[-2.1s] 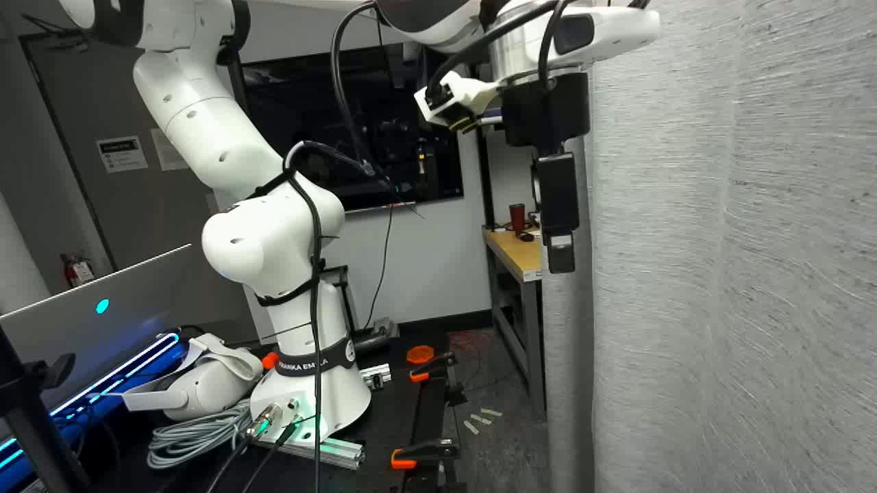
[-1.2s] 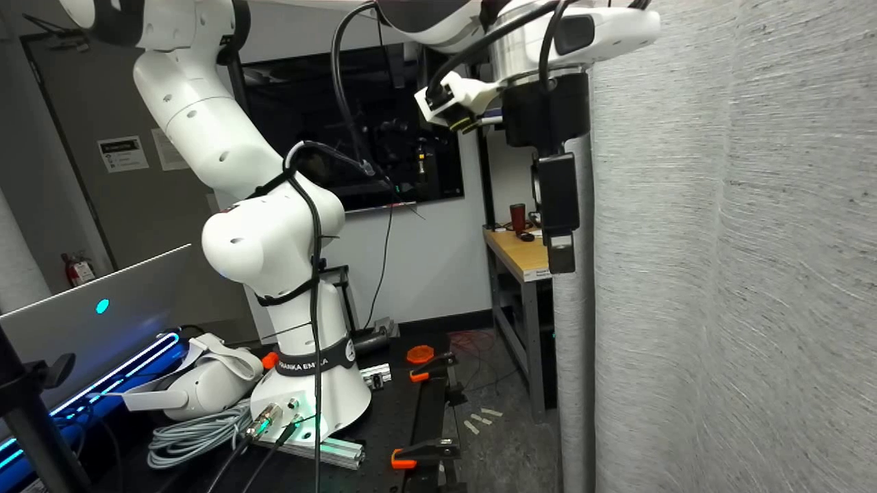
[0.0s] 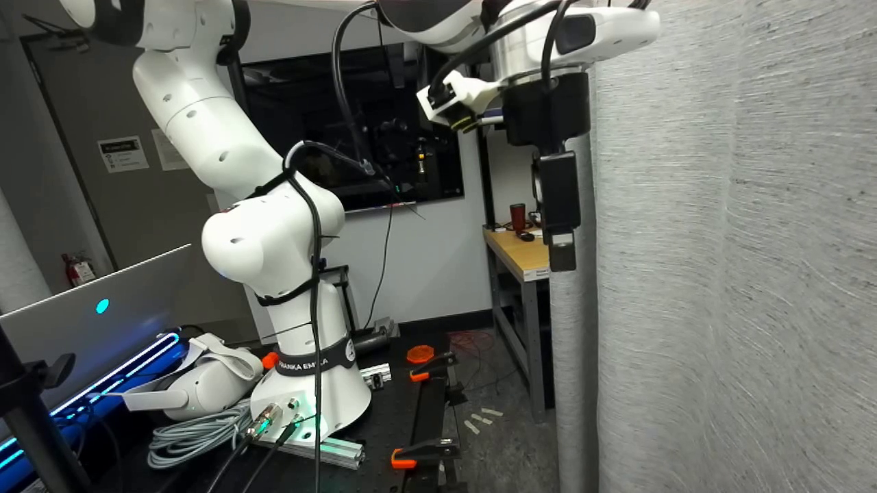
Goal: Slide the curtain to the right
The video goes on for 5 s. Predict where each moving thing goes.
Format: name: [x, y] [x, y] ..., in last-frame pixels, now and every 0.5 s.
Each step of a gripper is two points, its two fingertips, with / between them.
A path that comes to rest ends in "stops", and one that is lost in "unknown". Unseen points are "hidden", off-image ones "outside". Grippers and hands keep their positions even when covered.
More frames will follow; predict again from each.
gripper: [562, 266]/[553, 242] [572, 255]/[552, 236] [564, 239]/[536, 227] [553, 218]/[520, 211] [542, 179]/[506, 179] [553, 125]/[516, 134] [555, 118]/[518, 129] [556, 121]/[519, 132] [560, 85]/[526, 99] [568, 48]/[536, 66] [578, 11]/[546, 32]

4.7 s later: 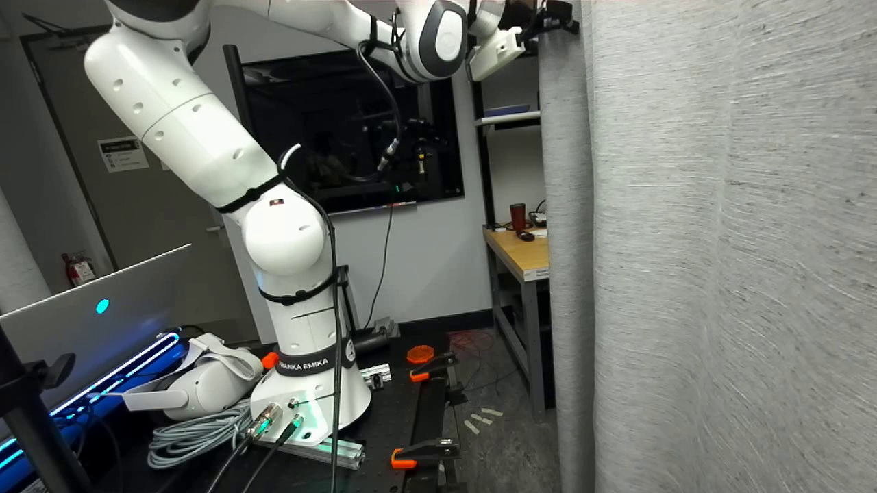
gray curtain: [713, 246] [714, 246] [718, 246] [729, 246] [743, 246] [769, 252] [781, 256] [784, 256] [792, 256] [666, 243] [746, 254]
gripper: [574, 30]/[543, 49] outside/[550, 19] outside/[581, 8] outside outside outside outside outside outside stops

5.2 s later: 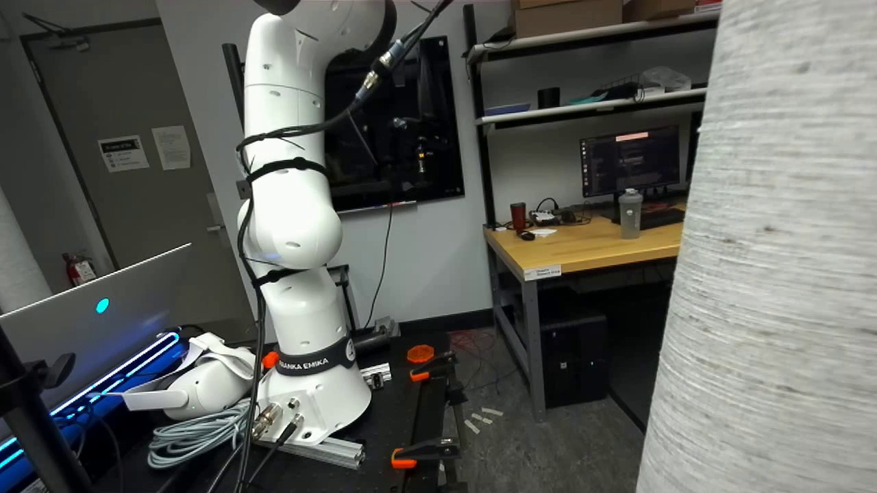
gray curtain: [778, 259] [852, 342] [846, 336] [849, 318] [852, 325] [837, 290] [822, 271] [800, 264] [791, 260] stops
gripper: outside outside outside outside outside outside outside/[824, 53] [791, 77]/[746, 76] [771, 62]/[731, 62] [727, 20]/[691, 28] [675, 51]/[646, 62]

